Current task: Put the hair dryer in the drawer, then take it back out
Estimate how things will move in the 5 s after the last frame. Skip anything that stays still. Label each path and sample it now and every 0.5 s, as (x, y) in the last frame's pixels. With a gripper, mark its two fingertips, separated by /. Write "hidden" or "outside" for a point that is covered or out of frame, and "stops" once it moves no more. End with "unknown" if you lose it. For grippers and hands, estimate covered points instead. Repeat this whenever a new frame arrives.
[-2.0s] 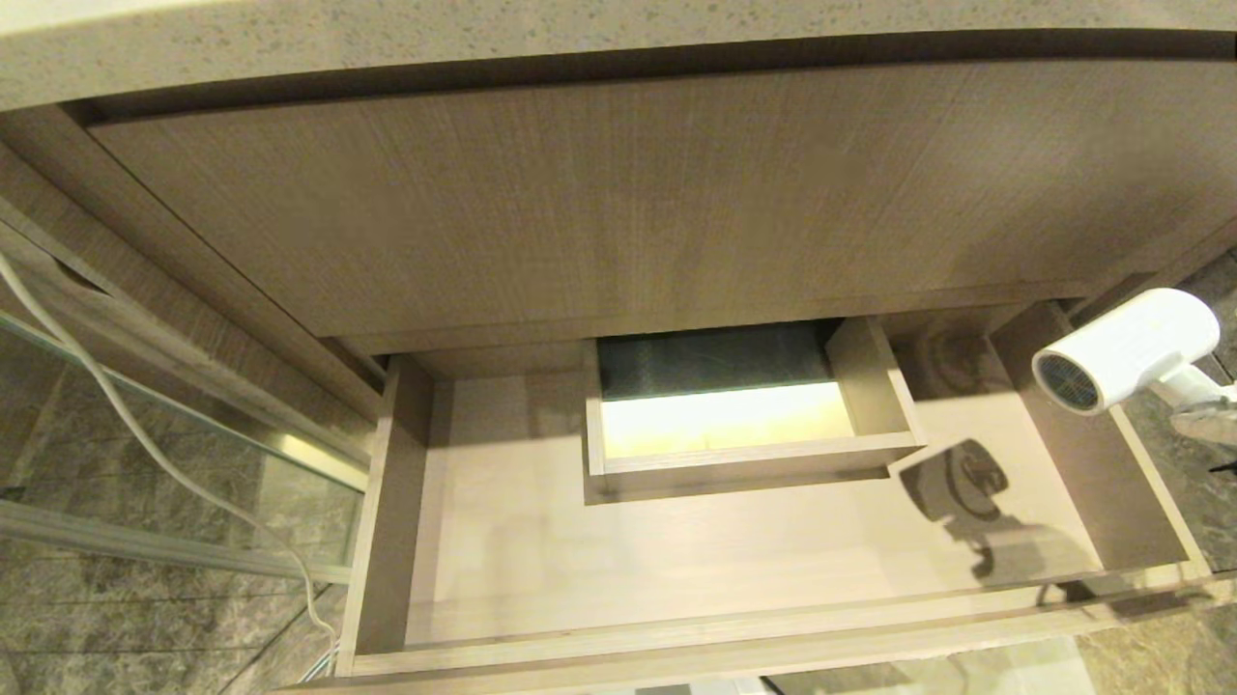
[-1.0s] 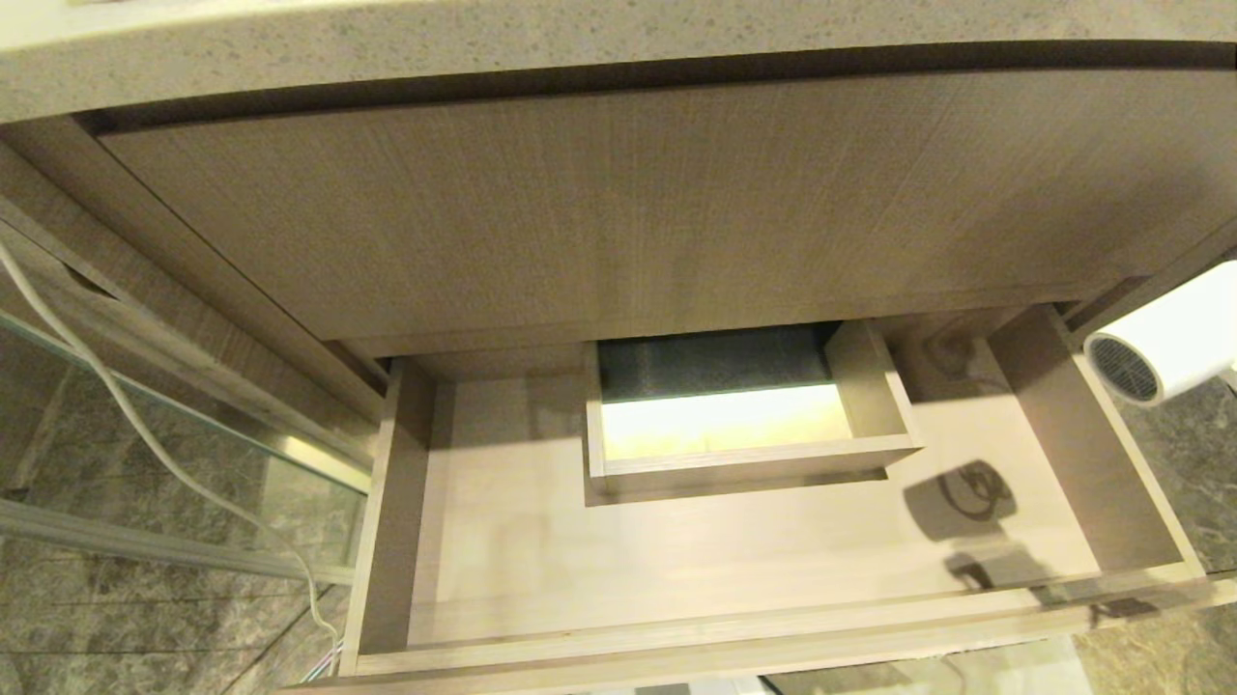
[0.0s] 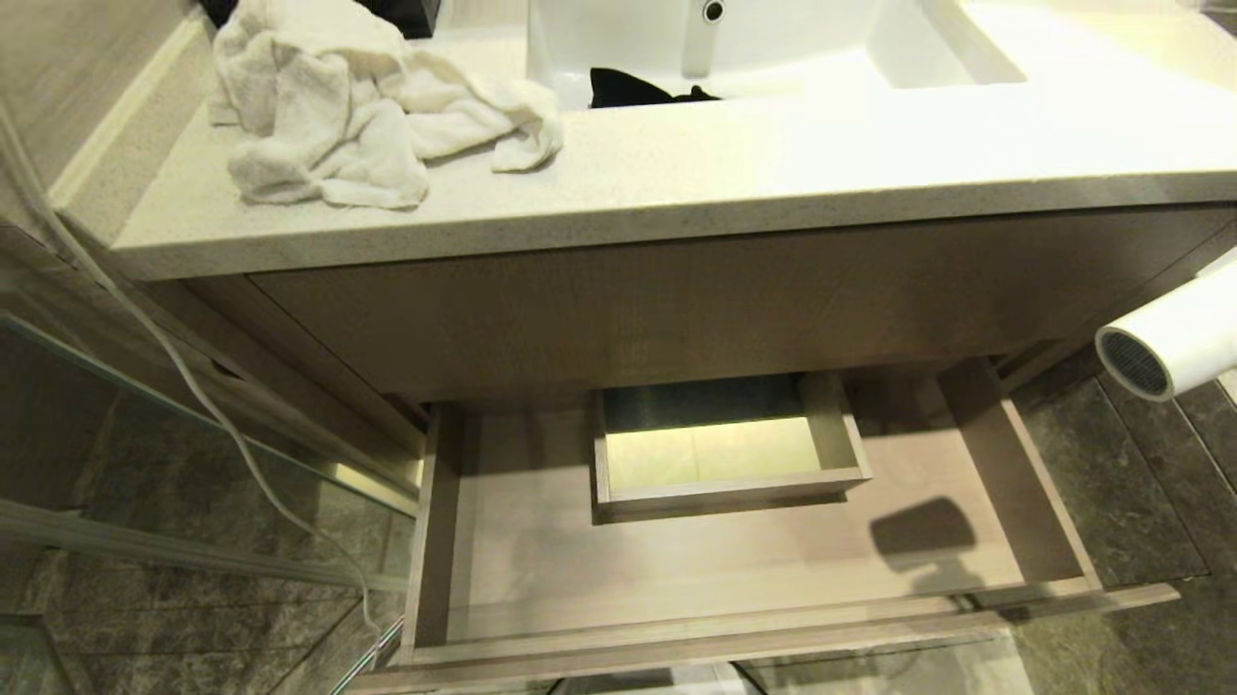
white hair dryer: (1202, 353) (1203, 348) (1204, 343) (1204, 337) (1204, 328) (1201, 292) (1180, 250) (1156, 257) stops
light wooden drawer: (744, 531) (739, 535) (734, 538) (733, 552) (738, 587) (740, 614) stops
robot's right gripper: outside outside outside outside outside outside (1222, 289)/outside (1156, 295)/(1201, 265) (1175, 294)/outside (1226, 341)/outside outside

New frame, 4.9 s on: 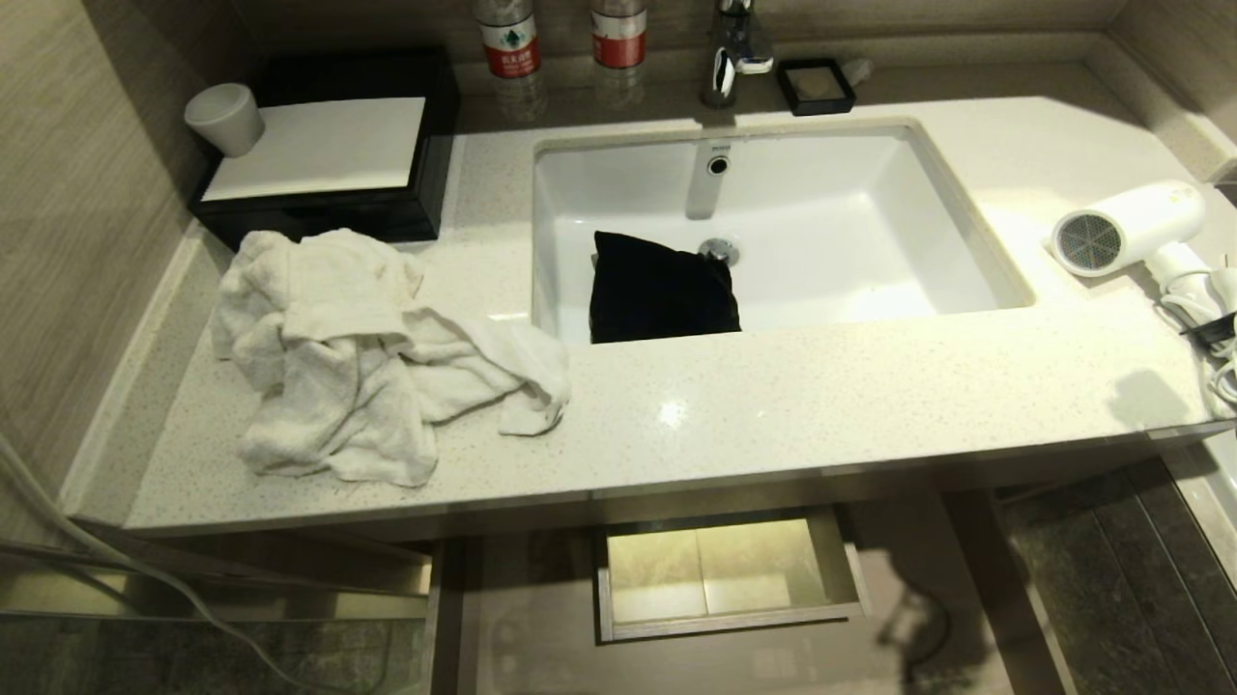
white hair dryer: (1156, 259) (1156, 259) (1156, 259) (1156, 259) (1130, 225) (1099, 184) (1079, 143) (1078, 105) (1112, 68) (1177, 19) hidden
light wooden drawer: (742, 622) (742, 622) (742, 622) (742, 622) (739, 596) (736, 563) (732, 530) (730, 507) (734, 502) (741, 494) (749, 479)

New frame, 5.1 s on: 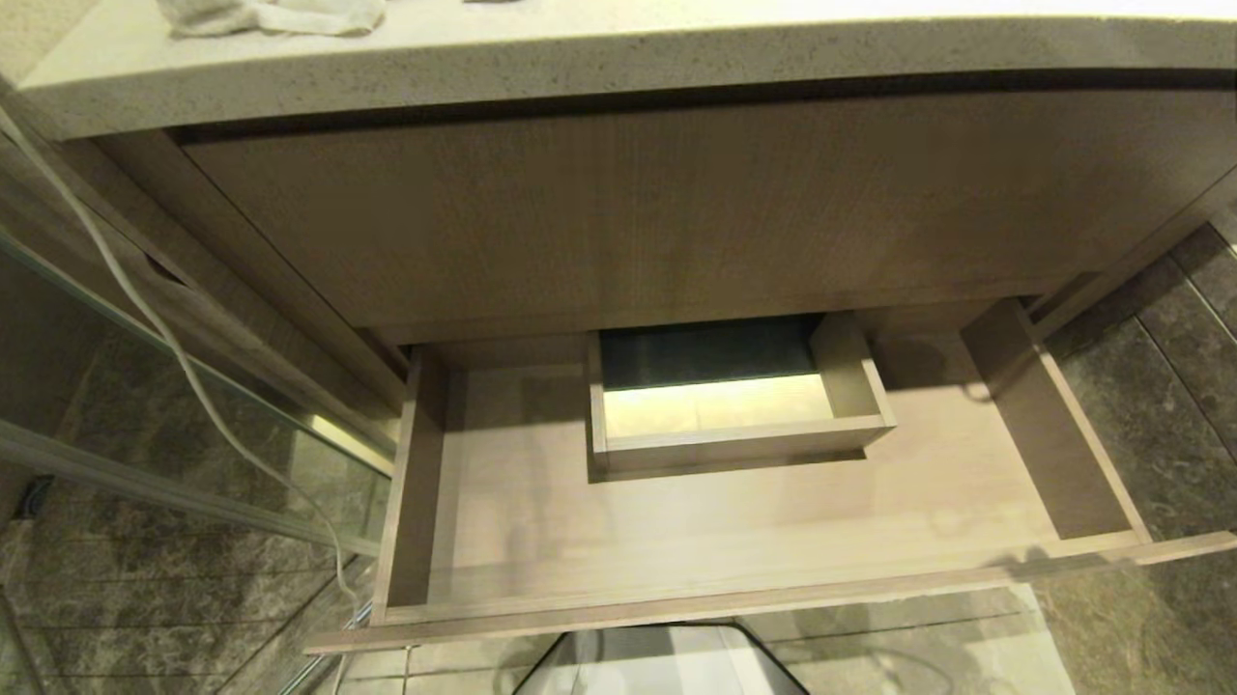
light wooden drawer: (750, 477) (754, 497) (756, 502) (758, 506) (758, 506) (758, 506) (746, 442) (737, 386) (735, 362) stops
robot's right gripper: outside outside outside outside outside (1192, 642)/(1194, 641) (1130, 518)/(1132, 517) (1091, 429)/(1092, 429) (1106, 431)/(1108, 430) (1083, 403)/(1085, 402) (1121, 461)/(1123, 461)

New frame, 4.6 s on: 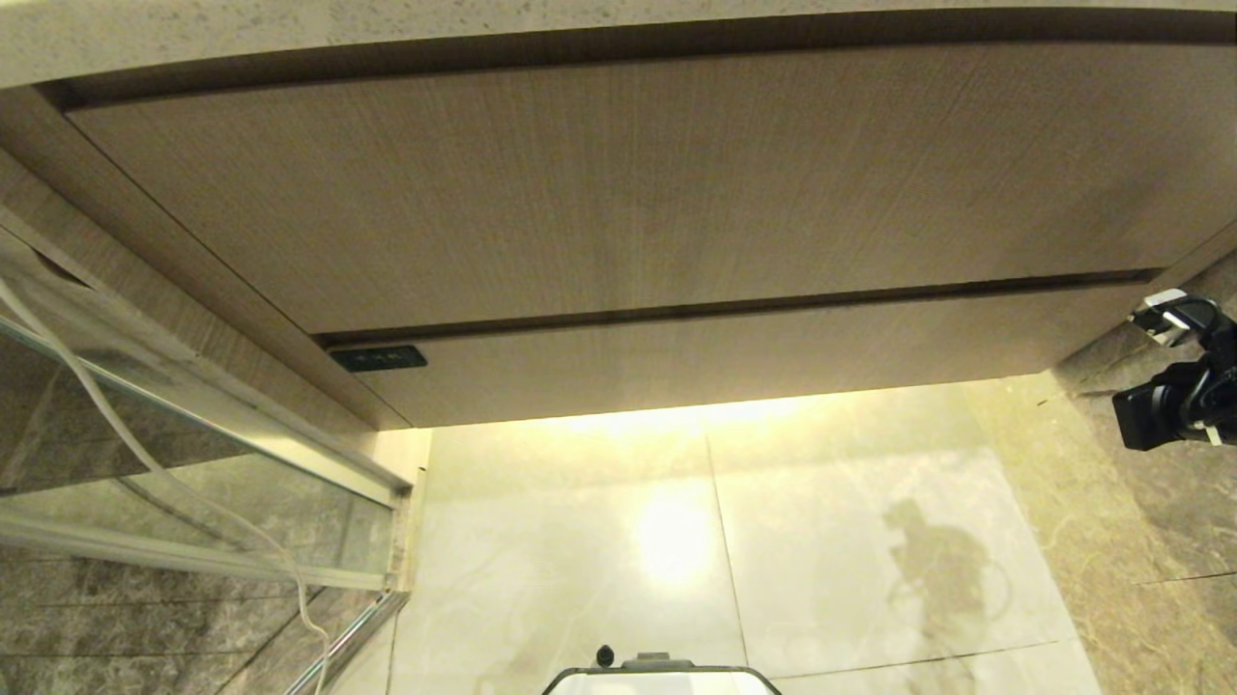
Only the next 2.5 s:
robot's right gripper: (1082, 404)/(1084, 404) (1138, 489)/(1141, 488) (1201, 678)/(1205, 677) outside outside outside

